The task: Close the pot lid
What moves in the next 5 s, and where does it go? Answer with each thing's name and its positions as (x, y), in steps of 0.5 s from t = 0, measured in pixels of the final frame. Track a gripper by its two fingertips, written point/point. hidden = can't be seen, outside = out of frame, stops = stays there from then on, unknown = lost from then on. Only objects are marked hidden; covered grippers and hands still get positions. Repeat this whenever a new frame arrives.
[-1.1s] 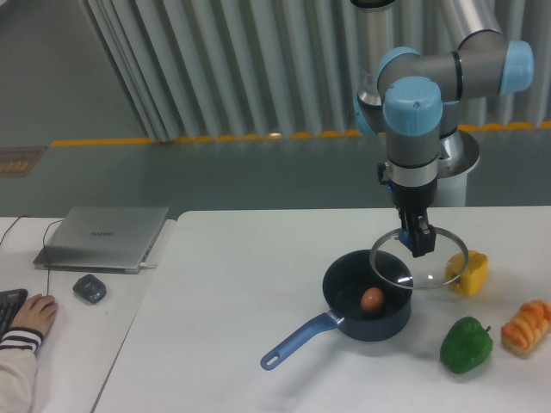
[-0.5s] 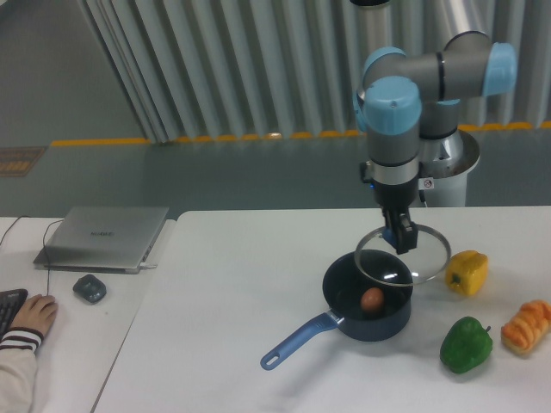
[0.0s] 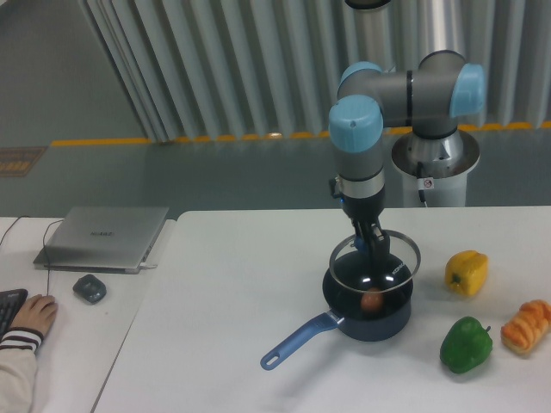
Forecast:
glass pot lid with blue knob: (375, 261) (363, 274) (363, 276) (362, 279) (366, 282) (369, 283) stops
gripper: (369, 253)/(364, 246) (358, 267)/(353, 259) (358, 272)/(353, 265) (359, 277)/(354, 270) (361, 281)/(356, 274) (370, 281)/(365, 273) (376, 290)/(356, 259) (371, 288)/(351, 257) (371, 286)/(352, 256) (372, 287)/(353, 256) (372, 282)/(352, 252)

